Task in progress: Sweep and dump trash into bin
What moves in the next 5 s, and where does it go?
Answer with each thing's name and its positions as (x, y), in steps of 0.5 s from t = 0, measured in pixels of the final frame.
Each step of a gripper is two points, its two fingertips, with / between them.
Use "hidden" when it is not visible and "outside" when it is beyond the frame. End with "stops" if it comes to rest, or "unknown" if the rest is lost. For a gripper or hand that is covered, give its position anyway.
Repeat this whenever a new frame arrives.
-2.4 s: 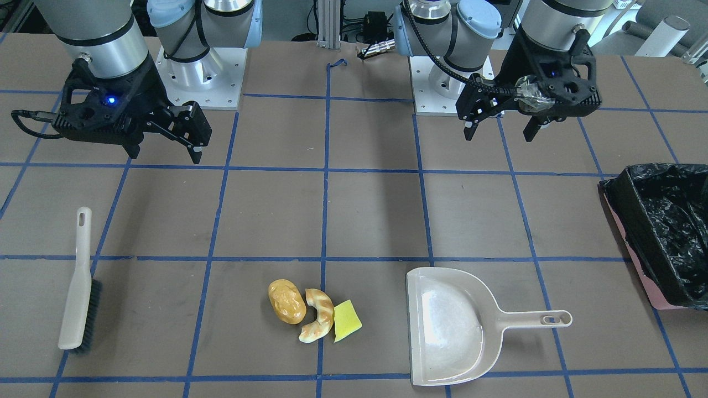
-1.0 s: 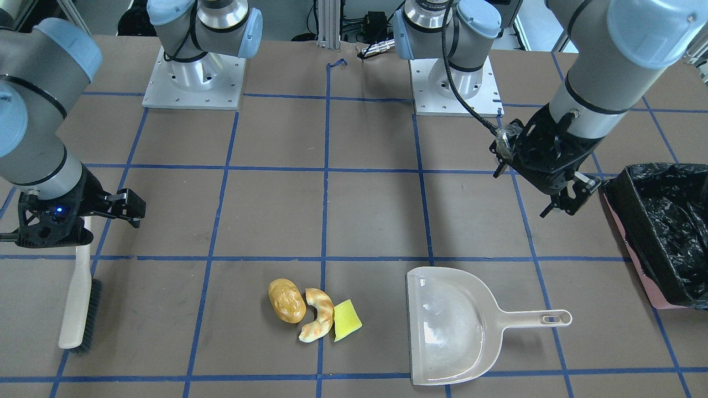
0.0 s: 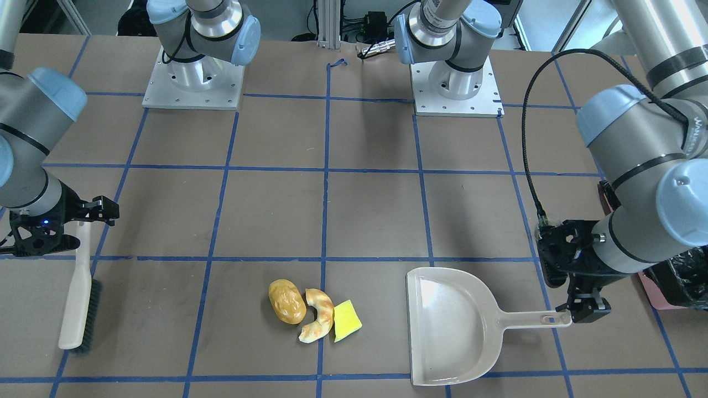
white hand brush: (80, 289) (82, 289) (84, 289) (88, 289) (95, 291) (102, 293) (150, 292) (197, 287) (224, 282) (251, 276) (277, 274)
robot's left gripper: (558, 307)/(546, 258) (559, 334)/(549, 284) (556, 343)/(542, 296) (555, 344)/(539, 301) (552, 342)/(539, 308) (547, 339)/(536, 309) (542, 332)/(534, 309) (539, 327)/(533, 311) (534, 326)/(529, 310) stops
robot's right gripper: (112, 223)/(66, 230) (116, 222)/(77, 229) (105, 222)/(77, 226) (97, 223)/(84, 225) (95, 223)/(82, 224) (119, 222)/(105, 223) (178, 223)/(164, 222) (239, 217)/(227, 214) (275, 213)/(264, 209) (299, 210)/(289, 205) (313, 213)/(303, 209)

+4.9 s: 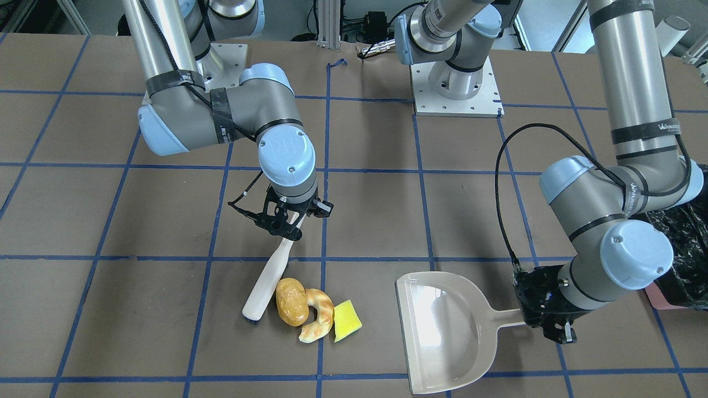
white hand brush: (272, 272) (296, 280) (320, 289) (346, 290) (372, 290) (393, 285) (412, 279) (393, 276) (282, 278) (173, 280) (94, 292)
white dustpan: (455, 329) (455, 329) (455, 329) (454, 329) (454, 329) (453, 329) (452, 329) (452, 328) (453, 328) (457, 328) (488, 315)
golden brown potato: (291, 302) (316, 307) (341, 313) (369, 313) (398, 311) (420, 311) (440, 311) (455, 311) (455, 310) (458, 309) (489, 295)
curved croissant: (319, 316) (337, 326) (355, 335) (382, 342) (412, 348) (427, 350) (439, 352) (447, 353) (448, 353) (451, 353) (485, 340)
yellow sponge piece: (346, 321) (361, 337) (375, 354) (389, 366) (403, 376) (410, 373) (415, 368) (419, 364) (421, 365) (425, 365) (459, 352)
robot's left gripper: (533, 325)/(527, 309) (533, 325)/(527, 309) (532, 325)/(527, 309) (531, 324)/(526, 308) (531, 324)/(526, 308) (530, 323)/(525, 307) (529, 323)/(524, 307) (528, 323)/(523, 307) (530, 324)/(524, 308) (534, 321)/(528, 305) (566, 308)/(559, 291)
robot's right gripper: (310, 212)/(299, 207) (327, 222)/(316, 219) (342, 229)/(331, 226) (356, 224)/(344, 223) (370, 227)/(359, 227) (398, 223)/(387, 224) (422, 216)/(411, 217) (408, 202)/(396, 202) (333, 192)/(319, 191) (204, 202)/(191, 201) (106, 213)/(92, 213)

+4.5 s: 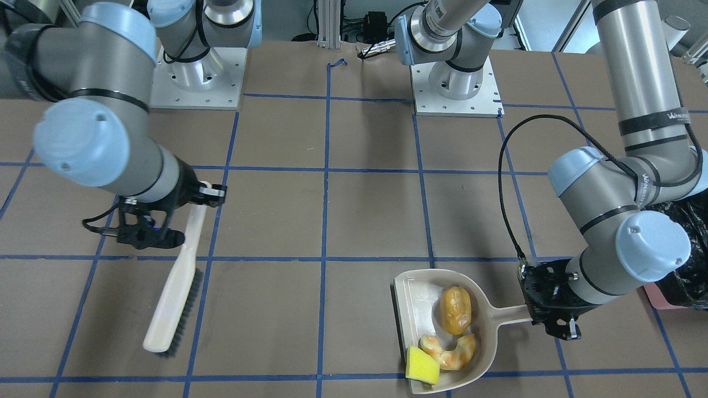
white hand brush: (178, 280) (99, 292) (66, 303) (73, 297) (78, 293) stops
white dustpan: (455, 328) (486, 316) (537, 287) (611, 245) (665, 214) (684, 202) (703, 190) (707, 201) (706, 219) (706, 236) (706, 237)
golden brown potato: (456, 310) (488, 296) (537, 269) (609, 230) (655, 206) hidden hidden hidden hidden (643, 206) (643, 206)
curved croissant: (449, 354) (483, 341) (534, 313) (609, 272) (656, 247) hidden hidden hidden hidden hidden hidden
yellow sponge piece: (423, 366) (457, 353) (507, 322) (581, 278) (638, 243) (664, 225) (690, 207) (699, 209) (702, 215) (704, 222) (691, 237)
robot's left gripper: (533, 322)/(528, 306) (564, 309)/(557, 293) (616, 285)/(608, 268) (694, 248)/(685, 233) outside outside outside outside outside outside outside
robot's right gripper: (212, 202)/(198, 200) (109, 212)/(95, 212) (91, 231)/(78, 232) (102, 228)/(89, 228) (101, 226)/(88, 226) (100, 226)/(87, 226) (105, 229)/(79, 229) (109, 230)/(65, 229) (103, 219)/(52, 218) (148, 193)/(89, 190) (203, 159)/(141, 155)

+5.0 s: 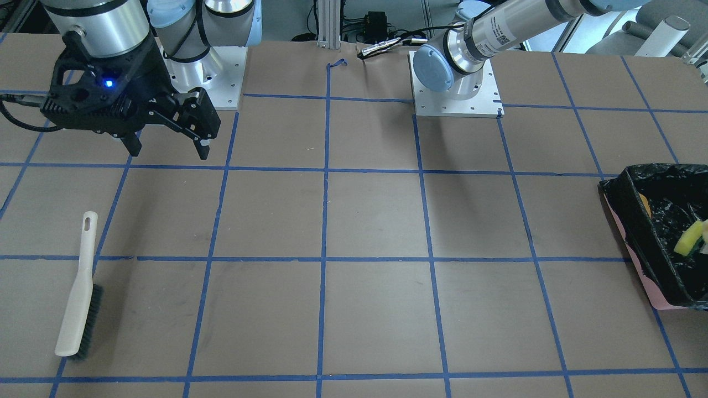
white dustpan: (706, 237) (704, 229) (701, 221) (695, 215) (648, 238) (580, 275) (517, 310) (485, 331) (460, 329) (455, 324) (451, 320)
robot's left gripper: outside outside outside outside outside outside (614, 325)/(609, 305) (573, 330)/(567, 312) (543, 340)/(539, 322) (532, 330)/(530, 313) (530, 329)/(528, 313)
robot's right gripper: (204, 157)/(141, 153) (209, 133)/(147, 131) (213, 122)/(154, 120) (213, 121)/(154, 119) (212, 124)/(152, 123) (211, 127)/(150, 129) (210, 127)/(149, 133) (197, 131)/(135, 137) stops

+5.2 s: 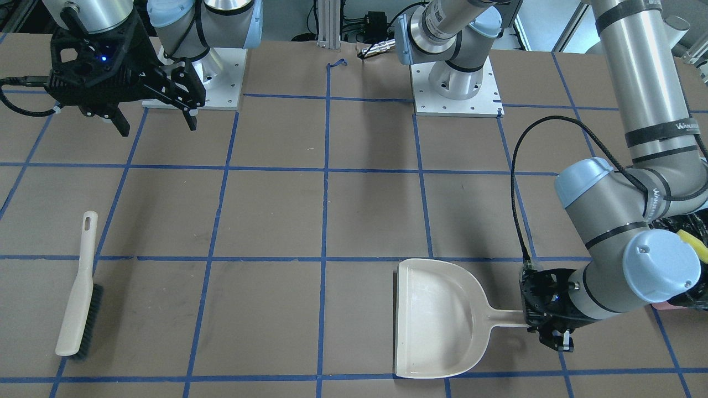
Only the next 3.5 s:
robot's left gripper: (529, 329)/(527, 312) (527, 332)/(521, 305) (531, 318)/(522, 290) (519, 285)/(504, 256) (493, 219)/(469, 192) (499, 151)/(466, 132) (513, 150)/(476, 139) (526, 145)/(473, 137)
robot's right gripper: (193, 128)/(131, 133) (192, 121)/(131, 121) stops

